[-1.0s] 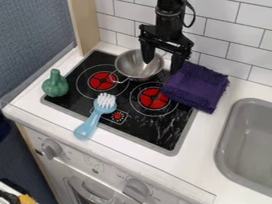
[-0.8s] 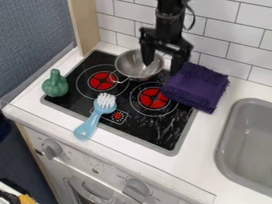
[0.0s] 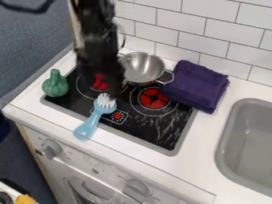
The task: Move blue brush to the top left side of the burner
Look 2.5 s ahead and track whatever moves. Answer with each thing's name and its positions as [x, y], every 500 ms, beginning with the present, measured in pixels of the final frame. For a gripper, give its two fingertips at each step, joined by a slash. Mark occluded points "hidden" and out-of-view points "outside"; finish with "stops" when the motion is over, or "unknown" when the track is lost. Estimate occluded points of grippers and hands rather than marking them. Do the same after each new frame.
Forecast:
blue brush with white bristles: [96, 116] [91, 111] [89, 109] [95, 89] [100, 69] [105, 52]
silver two-handled pan: [141, 69] [141, 69] [142, 69] [142, 67] [142, 65] [143, 63]
black robot gripper: [88, 87]/[114, 98] [92, 100]/[114, 110] [98, 103]/[113, 112] [101, 84]/[116, 92] [105, 65]/[120, 71] [107, 49]/[123, 55]

